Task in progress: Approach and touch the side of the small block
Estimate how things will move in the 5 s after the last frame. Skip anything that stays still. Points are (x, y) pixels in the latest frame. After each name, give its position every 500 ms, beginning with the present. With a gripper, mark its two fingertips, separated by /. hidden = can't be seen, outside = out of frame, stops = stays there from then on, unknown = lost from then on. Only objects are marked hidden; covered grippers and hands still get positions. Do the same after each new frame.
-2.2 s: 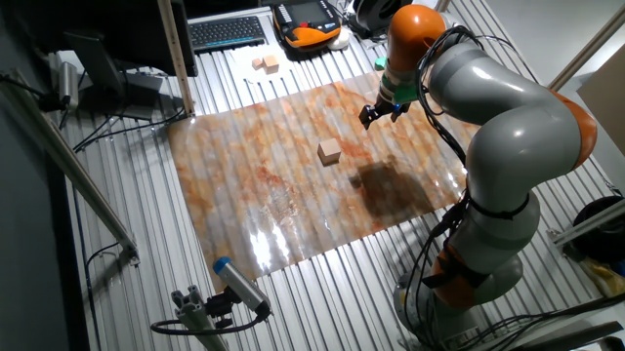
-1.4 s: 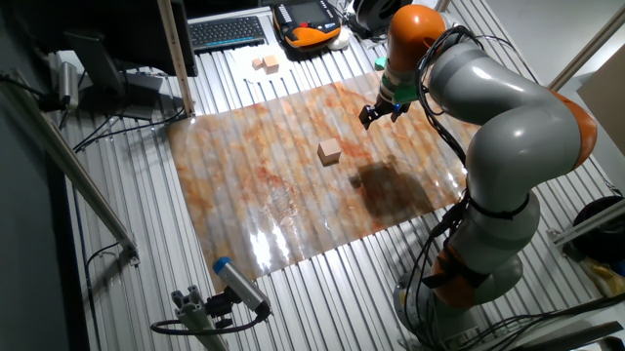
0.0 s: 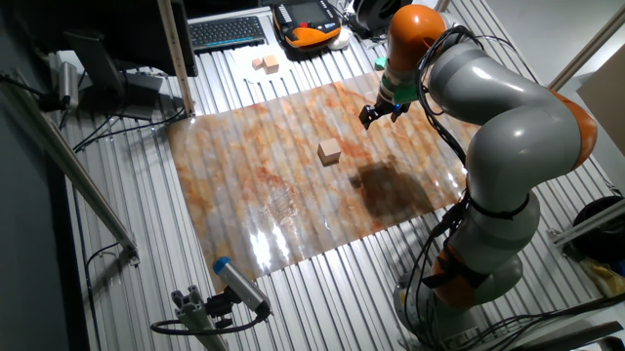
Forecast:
gripper: (365, 126)/(390, 120) (367, 126)/(387, 122) (373, 127)/(382, 125) (377, 126)/(377, 126) stops

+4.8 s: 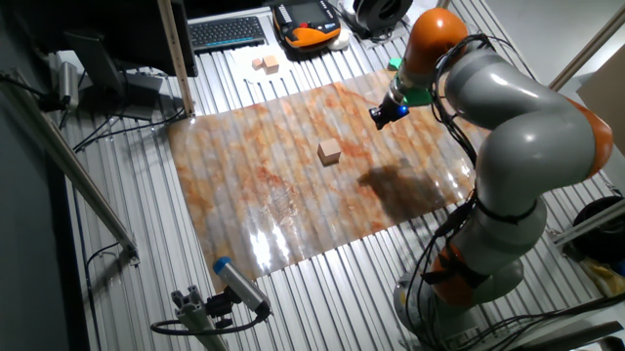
gripper: (376, 126)/(376, 126) (377, 127)/(377, 127) (364, 129)/(364, 129) (351, 140)/(351, 140) (342, 148)/(342, 148) (338, 154)/(338, 154) (335, 156)/(335, 156) stops

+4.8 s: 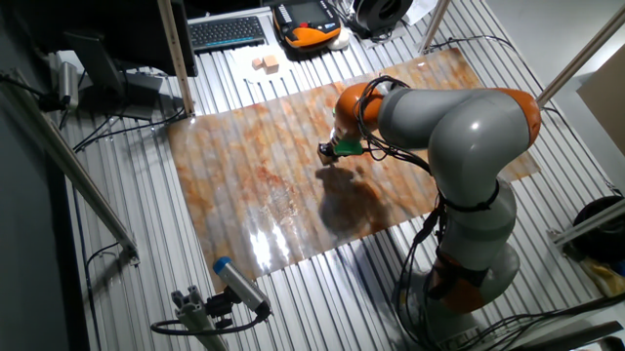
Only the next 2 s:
gripper: (333, 156)/(333, 156) (332, 154)/(332, 154) (333, 157)/(333, 157) (337, 154)/(337, 154) (346, 148)/(346, 148)

